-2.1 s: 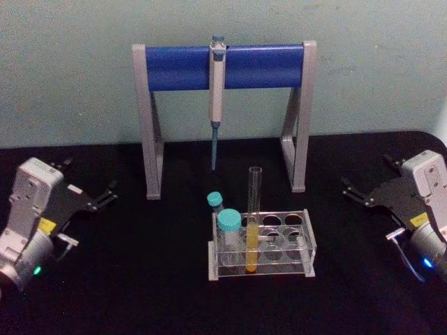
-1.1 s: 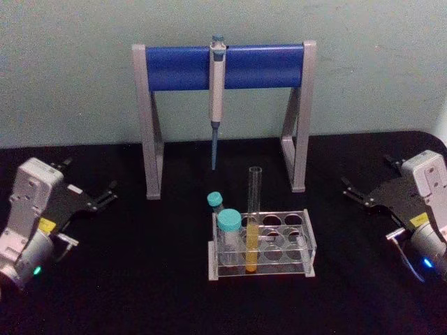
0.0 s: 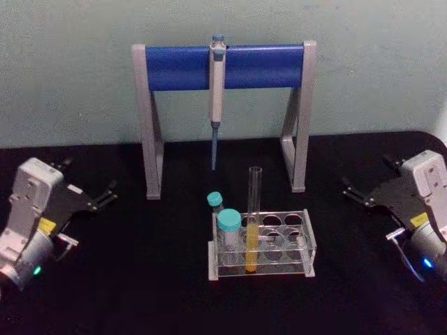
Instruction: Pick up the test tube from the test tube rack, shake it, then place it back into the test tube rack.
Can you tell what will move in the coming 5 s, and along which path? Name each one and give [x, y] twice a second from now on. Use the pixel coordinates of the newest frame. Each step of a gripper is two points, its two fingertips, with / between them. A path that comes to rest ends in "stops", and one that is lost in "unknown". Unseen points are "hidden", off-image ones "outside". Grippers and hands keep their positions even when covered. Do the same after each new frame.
robot's right gripper: [347, 179]/[387, 157] [347, 179]/[387, 157] [346, 179]/[386, 157] [329, 196]/[368, 173] [294, 214]/[329, 191] [262, 223]/[292, 198] [247, 211]/[276, 189] [239, 206]/[268, 186] [239, 205]/[268, 186] [237, 204]/[267, 185] [248, 197]/[258, 190]

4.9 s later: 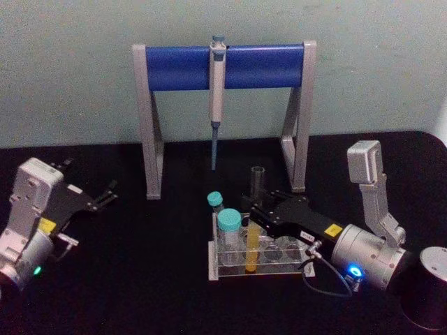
glass test tube with orange liquid: [255, 219] [258, 218] [256, 218] [251, 218] [252, 209] [256, 192] [266, 176] [275, 160] [280, 149] [272, 156] [267, 159]
robot's right gripper: [246, 198]/[259, 189] [250, 196]/[257, 191] [247, 197]/[255, 191] [239, 202]/[246, 195] [240, 194]/[248, 187] [245, 174]/[253, 166] [255, 144]/[264, 137] [259, 133]/[267, 127] [279, 128]/[288, 123] [273, 150]/[282, 143] [255, 138]/[263, 132]

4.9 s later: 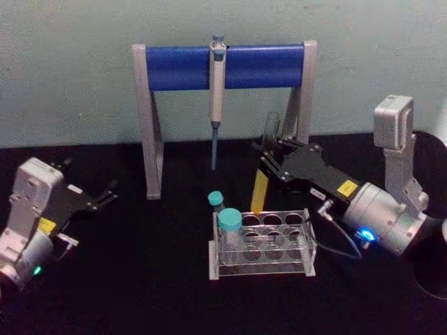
glass test tube with orange liquid: [265, 163] [275, 144] [289, 154] [272, 173] [267, 148] [277, 145] [286, 151] [281, 171] [265, 168] [274, 155] [277, 149]
robot's right gripper: [256, 143]/[264, 137] [266, 125]/[275, 119] [279, 135]/[288, 129] [263, 153]/[271, 146] [260, 127]/[269, 121] [270, 126]/[279, 121] [277, 132]/[286, 126] [272, 156]/[280, 149] [255, 144]/[263, 138] [268, 130]/[277, 125] [269, 131]/[278, 125]

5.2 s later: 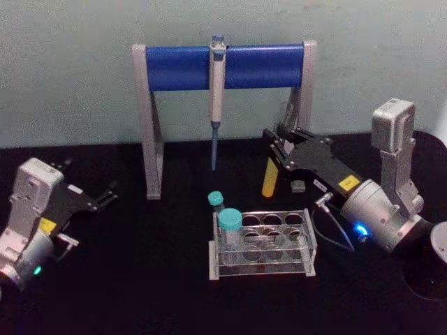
glass test tube with orange liquid: [277, 149] [277, 149] [278, 156] [270, 172] [262, 187] [258, 194] [258, 200] [257, 205] [254, 214] [253, 217] [253, 218]
robot's right gripper: [269, 131]/[278, 125] [269, 130]/[278, 125] [270, 137]/[278, 131] [263, 155]/[271, 148] [253, 169]/[260, 161] [249, 175]/[257, 168] [249, 181]/[256, 174] [247, 188]/[255, 180] [244, 195]/[251, 188] [243, 199]/[250, 192] [242, 200]/[250, 193]

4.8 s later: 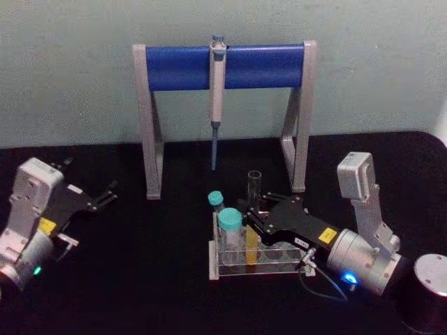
robot's right gripper: [242, 200]/[250, 193] [243, 199]/[250, 193] [239, 202]/[253, 189] [232, 209]/[259, 183] [231, 208]/[260, 181] [246, 172]/[279, 141] [313, 140]/[358, 121] [328, 177]/[371, 166] [324, 203]/[364, 193] [321, 209]/[361, 199] [321, 209]/[361, 199]

